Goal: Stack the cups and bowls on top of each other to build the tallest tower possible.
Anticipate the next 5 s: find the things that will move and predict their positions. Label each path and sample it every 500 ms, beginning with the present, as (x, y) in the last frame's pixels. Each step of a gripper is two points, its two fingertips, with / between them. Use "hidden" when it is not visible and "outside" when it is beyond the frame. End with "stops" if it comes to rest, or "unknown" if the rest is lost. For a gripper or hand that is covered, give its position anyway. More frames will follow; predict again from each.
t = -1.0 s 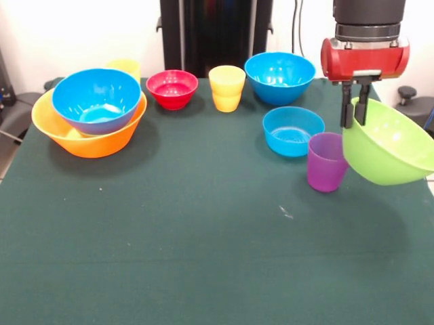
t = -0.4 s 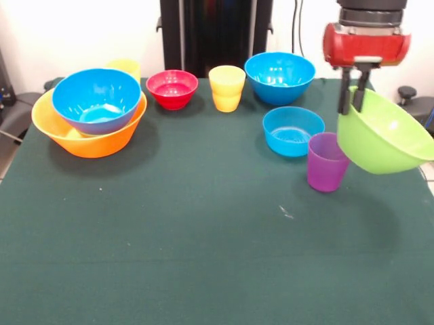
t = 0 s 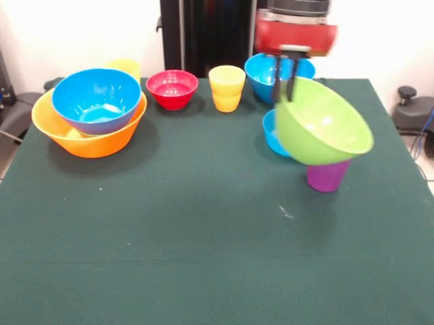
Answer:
green bowl: (323, 122) (241, 109) (216, 106) (222, 101) (217, 91) (195, 64) (193, 57) (192, 54) (172, 51) (156, 51) (152, 57)
robot gripper: (275, 102)/(290, 101) (191, 89)/(203, 89) (168, 87)/(180, 88) (176, 85)/(188, 84) (170, 74)/(182, 74) (142, 43)/(155, 42) (139, 34)/(153, 32) (137, 30)/(151, 29) (117, 27)/(131, 26) (101, 27)/(114, 25) (96, 33)/(110, 32)

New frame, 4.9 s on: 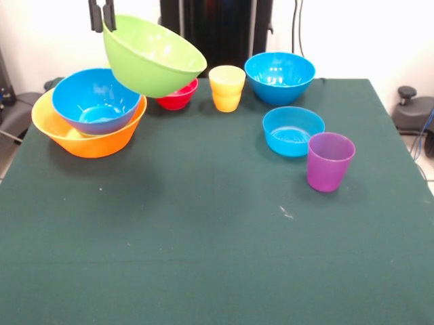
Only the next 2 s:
green bowl: (153, 56) (149, 60) (137, 61) (120, 56) (112, 51)
robot gripper: (97, 32)/(111, 30) (93, 36)/(107, 35) (82, 38)/(96, 37) (64, 32)/(77, 31) (55, 26)/(68, 26)

